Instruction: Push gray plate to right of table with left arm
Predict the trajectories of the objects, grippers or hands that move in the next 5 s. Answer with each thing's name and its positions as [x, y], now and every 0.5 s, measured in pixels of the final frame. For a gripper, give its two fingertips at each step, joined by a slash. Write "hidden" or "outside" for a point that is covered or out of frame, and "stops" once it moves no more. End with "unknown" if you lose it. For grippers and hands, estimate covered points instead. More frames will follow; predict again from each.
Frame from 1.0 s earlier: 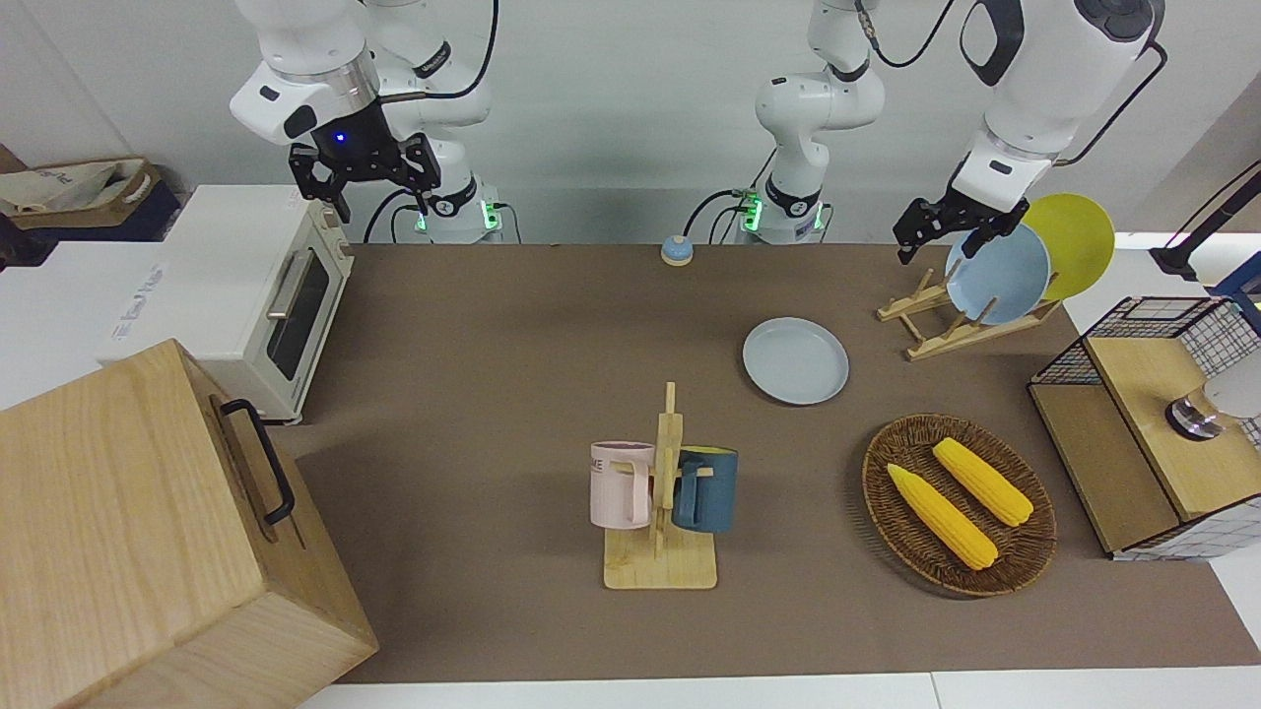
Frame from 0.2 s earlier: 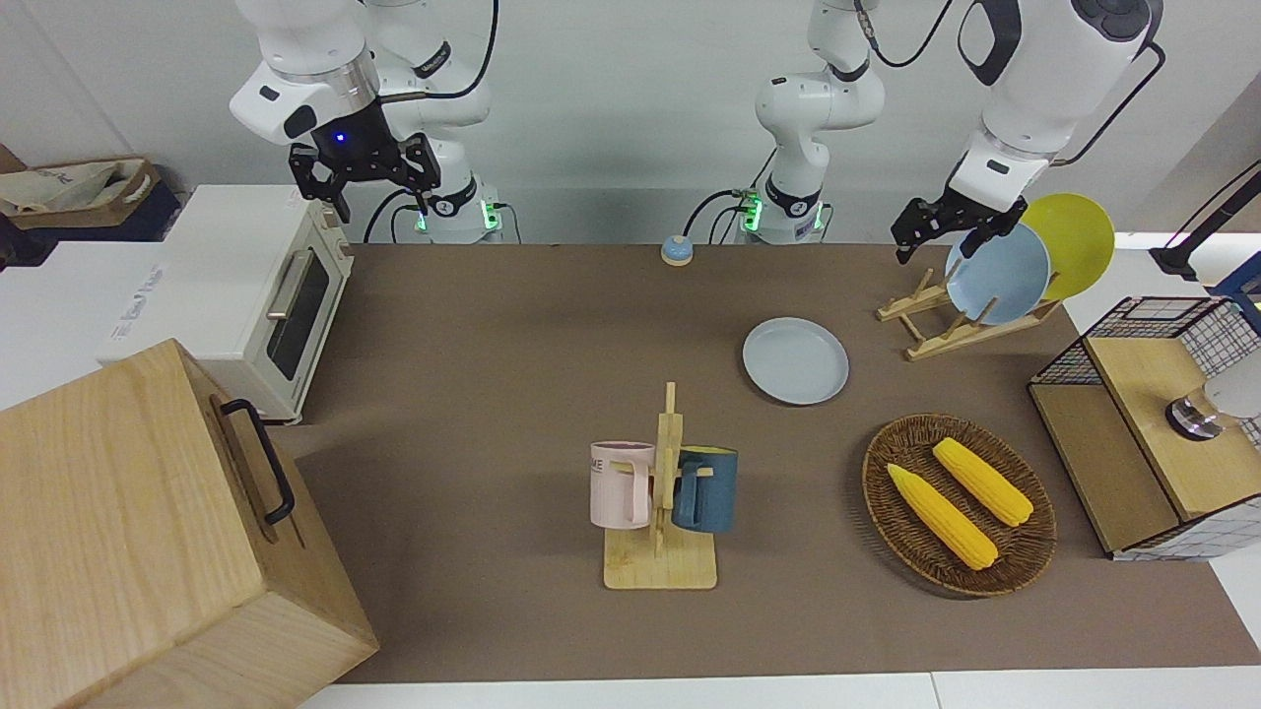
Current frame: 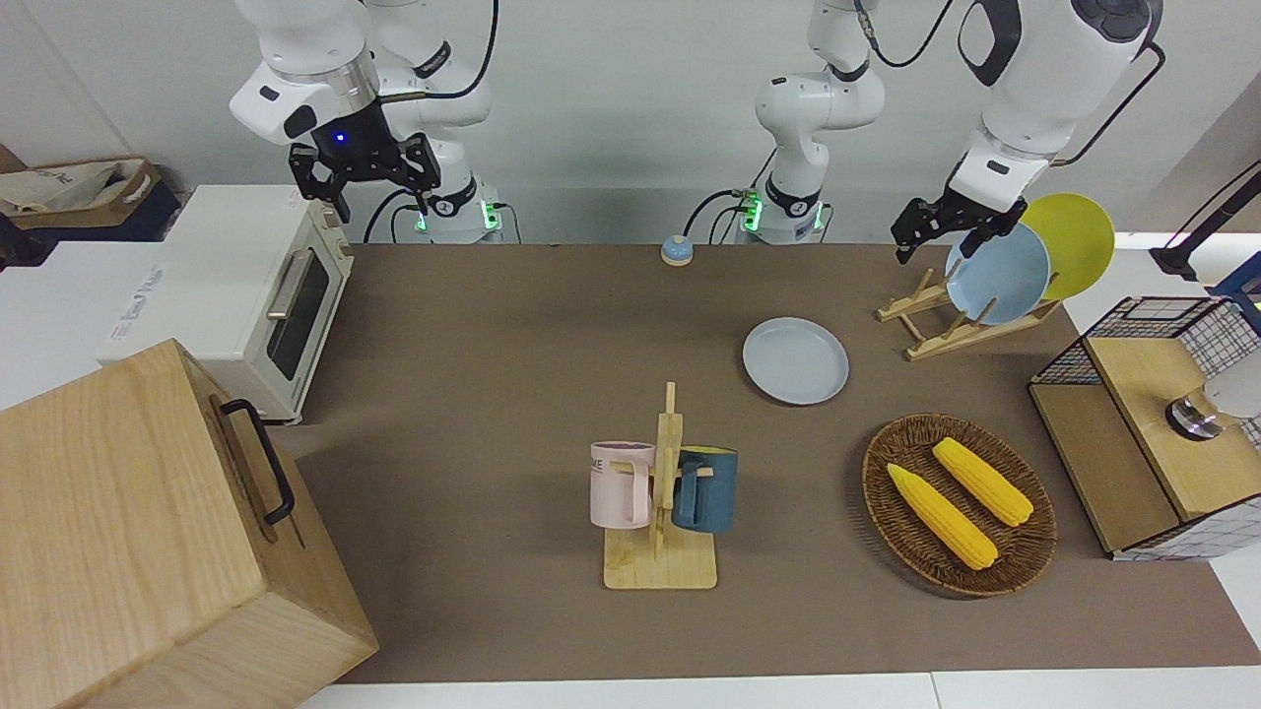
gray plate: [796, 360] [796, 360] [796, 360] [796, 360] [796, 363] [795, 365] [792, 367] [782, 369] [712, 378] [638, 380] [588, 381]
right gripper: [902, 262]/[965, 256] [877, 288]/[935, 281] [844, 326]/[895, 319] [829, 349]/[877, 340] [835, 360]/[851, 356] [837, 362]/[842, 360] [832, 362]/[838, 360] [821, 362]/[827, 360] [748, 364]/[754, 362] [674, 362]/[679, 360] [624, 360]/[630, 358]

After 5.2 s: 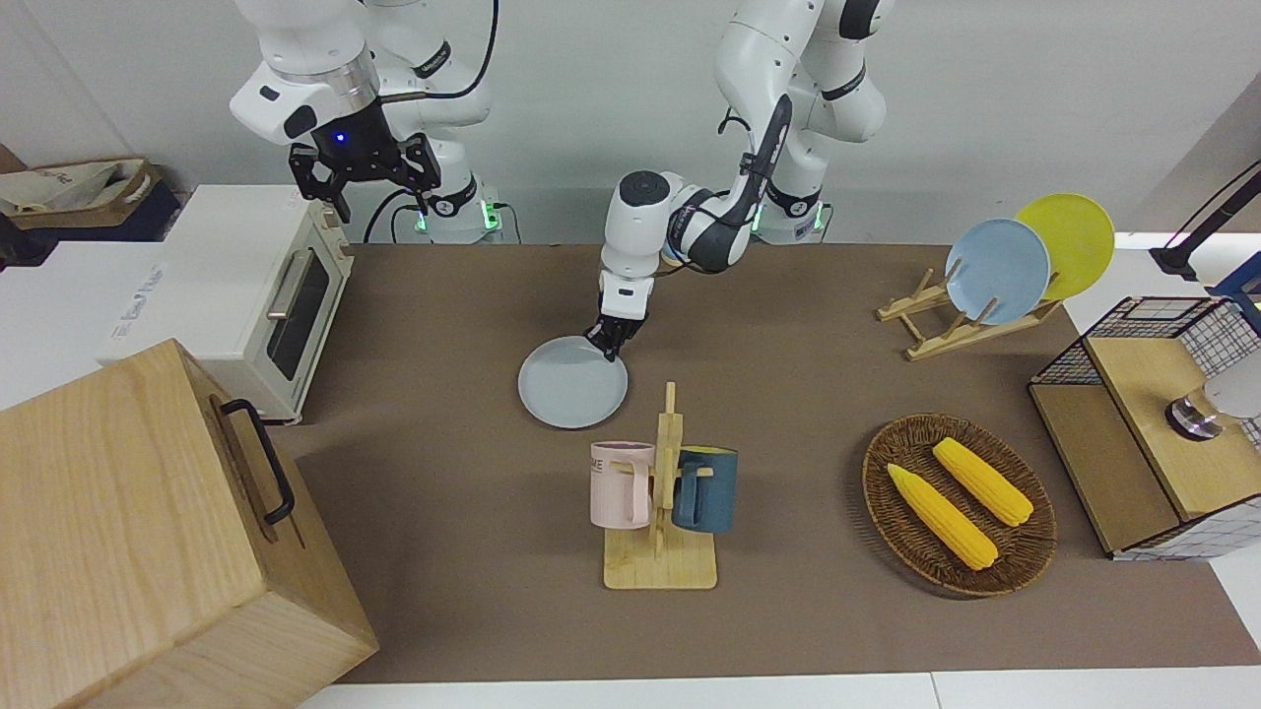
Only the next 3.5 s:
right gripper: [609, 360]/[615, 358] [606, 360]/[612, 358] [597, 357]/[616, 348] [596, 347]/[644, 326] [646, 327]/[701, 311] [774, 278]/[836, 269] [829, 260]/[893, 253] [865, 250]/[930, 245]

